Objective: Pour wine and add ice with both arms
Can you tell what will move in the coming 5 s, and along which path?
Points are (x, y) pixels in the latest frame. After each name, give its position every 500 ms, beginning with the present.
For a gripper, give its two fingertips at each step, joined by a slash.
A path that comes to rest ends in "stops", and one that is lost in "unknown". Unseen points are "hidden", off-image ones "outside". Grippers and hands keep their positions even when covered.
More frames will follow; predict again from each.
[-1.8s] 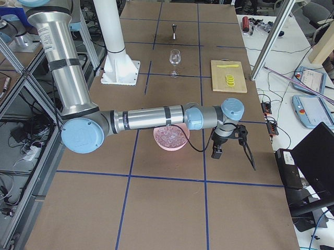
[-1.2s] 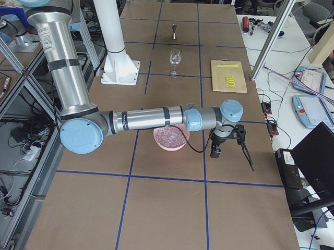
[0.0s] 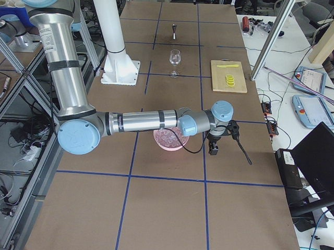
robot's left gripper: (197, 0)/(193, 4) (185, 10)/(180, 13) (174, 13)/(168, 15) (171, 20)/(166, 23) (168, 28)/(165, 30) (172, 26)/(169, 29) (172, 25)/(170, 29) (173, 26)/(171, 31) (174, 27)/(172, 32) (175, 30)/(173, 35) (175, 31)/(174, 34)
robot's right gripper: (207, 136)/(210, 152) (206, 134)/(209, 149) (204, 131)/(208, 147) (203, 130)/(207, 145) (204, 128)/(208, 144) (203, 129)/(206, 145) (202, 130)/(206, 146) (201, 131)/(205, 147) stops

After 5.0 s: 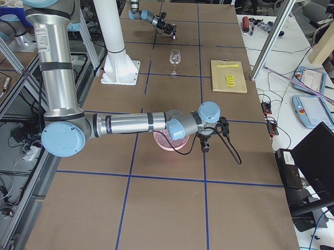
steel jigger: (174, 32) (174, 32) (174, 31) (175, 30) (175, 29) (174, 33) (173, 38) (173, 40) (174, 41) stops
robot's left gripper: (175, 31)/(174, 34) (175, 31)/(175, 34) (176, 31)/(175, 33) (176, 30)/(175, 32) (177, 28)/(176, 29) (176, 34)/(175, 35) (176, 38)/(175, 40) (175, 47)/(173, 48) (176, 47)/(174, 49) (179, 46)/(177, 48) (183, 43)/(181, 46)

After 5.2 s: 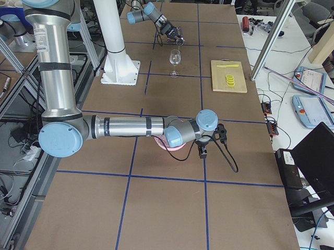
steel jigger: (176, 42) (179, 42) (181, 41) (182, 40) (181, 39) (180, 37) (179, 35) (179, 32) (180, 31) (178, 32) (176, 33)
robot's left gripper: (184, 43)/(182, 45) (184, 43)/(182, 45) (185, 42)/(183, 44) (186, 41)/(184, 43) (185, 40)/(183, 41) (186, 38)/(184, 40) (185, 35)/(184, 38) (183, 32)/(182, 34) (181, 31)/(180, 32) (179, 31)/(179, 32) (177, 34)/(176, 35)

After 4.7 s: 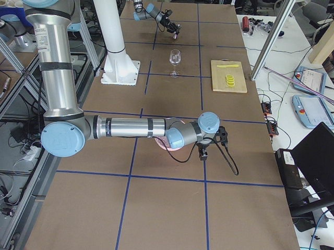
robot's left gripper: (178, 33)/(177, 34) (176, 34)/(176, 35) (176, 35)/(175, 36) (176, 34)/(174, 36) (176, 33)/(173, 36) (174, 31)/(170, 36) (169, 26)/(164, 30) (169, 20)/(164, 24) (172, 15)/(168, 18) (174, 10)/(170, 13) (175, 10)/(173, 13)
robot's right gripper: (198, 140)/(201, 156) (198, 140)/(201, 156) (198, 140)/(201, 156) (198, 140)/(201, 156) (198, 140)/(201, 156) (198, 140)/(201, 156) (198, 140)/(201, 156) (198, 135)/(200, 151) (194, 130)/(195, 146) (192, 118)/(192, 133) (181, 122)/(179, 136)

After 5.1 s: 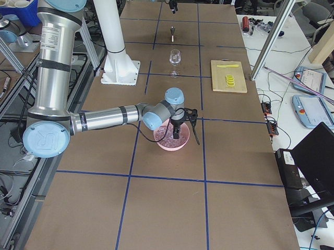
clear ice cube: (172, 141) (172, 141) (172, 137) (172, 132) (173, 105) (173, 77) (173, 49) (174, 51) (174, 56) (175, 60) hidden
robot's right gripper: (179, 124)/(177, 137) (174, 127)/(173, 139) (174, 130)/(172, 139) (174, 128)/(173, 131) (182, 86)/(181, 90) (178, 53)/(177, 56) (178, 43)/(176, 46) (175, 46)/(174, 49) (176, 47)/(174, 50) (178, 45)/(174, 52) (188, 49)/(181, 60)

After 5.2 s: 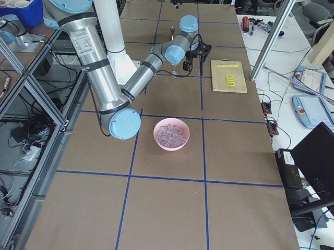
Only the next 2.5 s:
robot's left gripper: (180, 4)/(177, 8) outside outside outside outside outside
robot's right gripper: (195, 58)/(188, 70) (197, 95)/(193, 109) (194, 122)/(193, 138) (189, 131)/(189, 148) (185, 137)/(186, 154) (184, 137)/(185, 154)

